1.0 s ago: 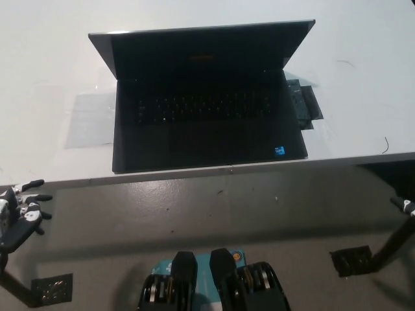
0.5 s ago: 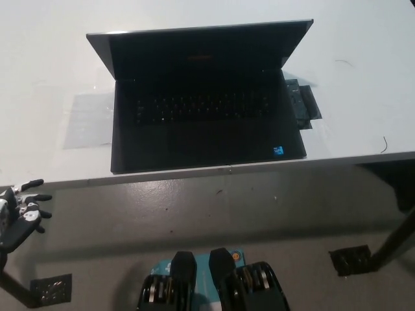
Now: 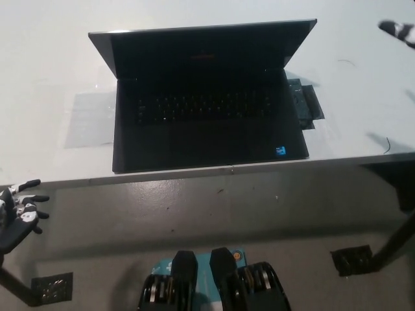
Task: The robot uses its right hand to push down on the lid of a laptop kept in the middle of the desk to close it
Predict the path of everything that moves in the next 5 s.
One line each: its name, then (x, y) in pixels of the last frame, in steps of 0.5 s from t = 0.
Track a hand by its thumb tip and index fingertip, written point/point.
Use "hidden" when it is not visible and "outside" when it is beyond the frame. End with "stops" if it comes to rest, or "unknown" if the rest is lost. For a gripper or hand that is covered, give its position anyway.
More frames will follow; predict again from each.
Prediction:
gray laptop: (205, 97) (205, 97) (205, 97) (205, 97) (206, 101) (206, 116) (206, 120) stops
left robot hand: (27, 200)/(40, 182) (27, 202)/(42, 186) (28, 197)/(44, 183) (29, 190)/(44, 174) (31, 184)/(46, 168) (30, 179)/(45, 164) (31, 176)/(48, 164) (32, 176)/(48, 160) (35, 176)/(47, 158) (33, 180)/(47, 163) (31, 181)/(46, 166)
right robot hand: (379, 25)/(414, 0) (306, 8)/(335, 0) (235, 30)/(245, 0) (218, 59)/(224, 0) (217, 82)/(217, 3) (234, 118)/(246, 45) (247, 144)/(271, 87) (248, 154)/(277, 108) (249, 157)/(278, 112) (295, 121)/(331, 51) (365, 139)/(413, 68)

